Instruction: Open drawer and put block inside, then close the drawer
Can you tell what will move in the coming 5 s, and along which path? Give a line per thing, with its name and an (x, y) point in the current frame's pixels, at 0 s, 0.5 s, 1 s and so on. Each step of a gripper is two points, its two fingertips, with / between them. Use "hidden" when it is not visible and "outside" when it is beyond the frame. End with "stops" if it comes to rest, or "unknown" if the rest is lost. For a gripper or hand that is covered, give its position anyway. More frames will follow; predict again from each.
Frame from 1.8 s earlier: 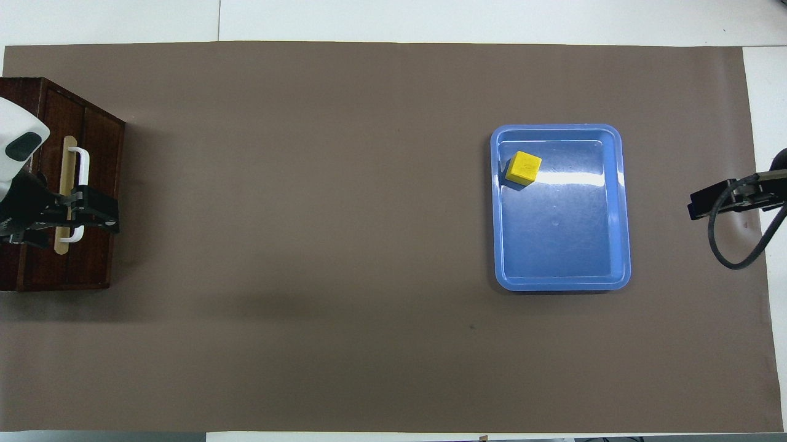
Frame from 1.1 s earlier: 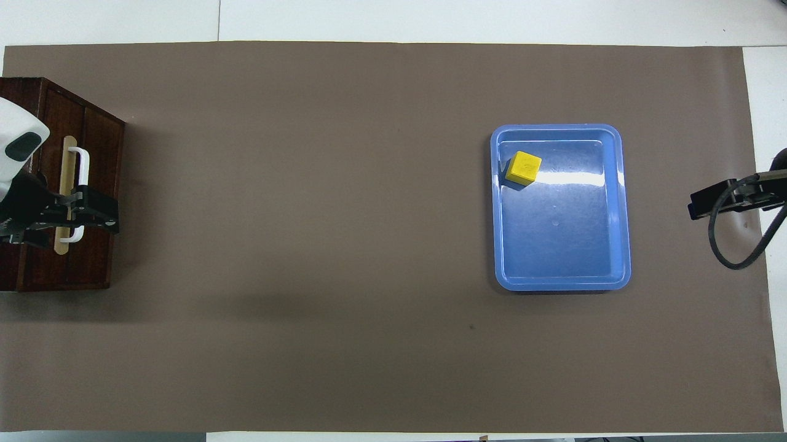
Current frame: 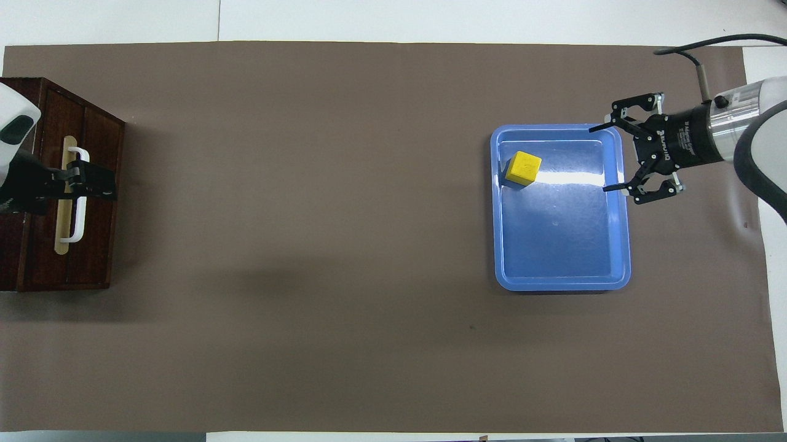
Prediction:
yellow block: (524, 168) (524, 168) (524, 168) (524, 168) (524, 168) (524, 168) (524, 168) (524, 168) (524, 167) (518, 153) (466, 151)
wooden drawer with white handle: (20, 190) (20, 190) (20, 190) (20, 190) (73, 189) (96, 189) stops
robot's left gripper: (118, 183)/(55, 194) (148, 178)/(92, 176) (141, 180)/(86, 175) (145, 180)/(91, 175) (226, 177)/(176, 177) (220, 176)/(167, 177) (247, 166)/(193, 183) (291, 167)/(252, 209) (331, 181)/(310, 233) (338, 159)/(326, 213) (350, 137)/(352, 189)
robot's right gripper: (589, 178)/(584, 125) (551, 183)/(556, 137) (538, 183)/(545, 139) (527, 199)/(536, 156) (532, 193)/(543, 151) (528, 195)/(539, 153) (521, 193)/(531, 151) (519, 190)/(528, 151) (519, 178)/(525, 153) (509, 162)/(515, 137) (432, 172)/(435, 144)

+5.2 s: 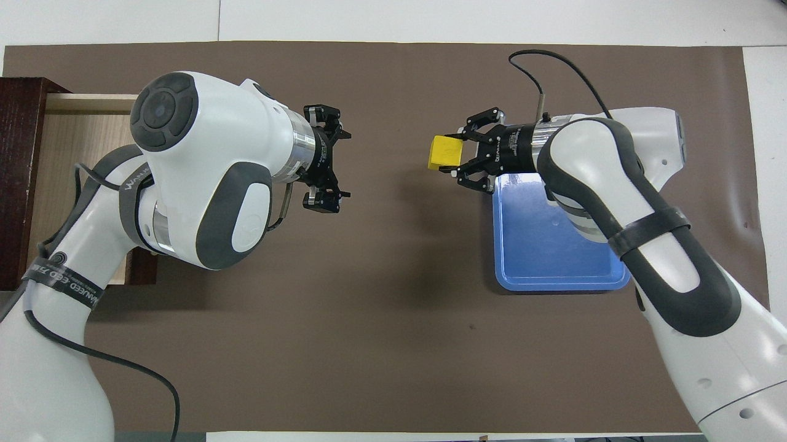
yellow block: (445, 152) (415, 166) (397, 174) (397, 174) (397, 175) (373, 165) (230, 149) (117, 153) (90, 172) (104, 198) (111, 208)
robot's left gripper: (357, 138)/(361, 189) (388, 152)/(390, 199) (394, 161)/(396, 197) (395, 165)/(396, 193) (395, 165)/(396, 193) (355, 149)/(356, 178) (215, 134)/(212, 166) (136, 145)/(129, 176) (108, 162)/(102, 192) (116, 185)/(109, 214) (113, 159)/(98, 209)
robot's right gripper: (418, 178)/(421, 151) (395, 190)/(396, 161) (396, 191)/(397, 162) (396, 191)/(397, 162) (399, 197)/(400, 154) (410, 197)/(412, 146) (521, 183)/(510, 130) (651, 192)/(609, 155) (741, 189)/(676, 181) (755, 201)/(691, 210) (755, 206)/(691, 213)

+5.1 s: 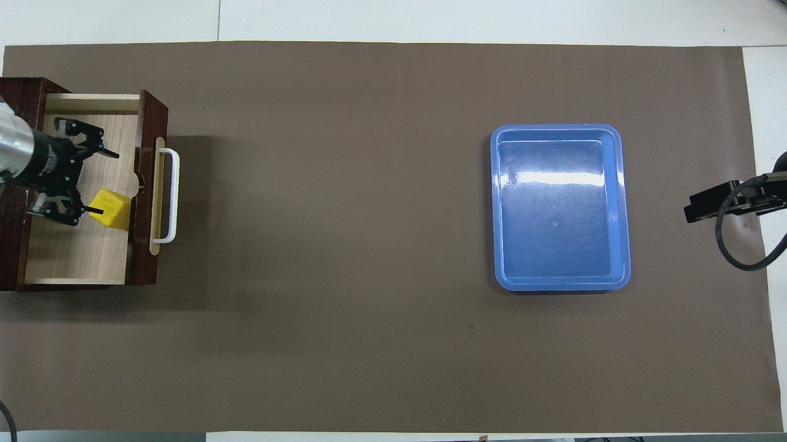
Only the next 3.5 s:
yellow block: (111, 209) (106, 209) (52, 209) hidden hidden hidden hidden hidden
wooden drawer with white handle: (96, 189) (92, 189) (44, 188) (20, 190) stops
robot's left gripper: (131, 152)/(116, 203) (170, 158)/(162, 207) (96, 152)/(90, 201) (74, 151)/(64, 200) (133, 155)/(92, 198) (123, 204)/(62, 224) (127, 211)/(66, 225) (128, 210)/(66, 223)

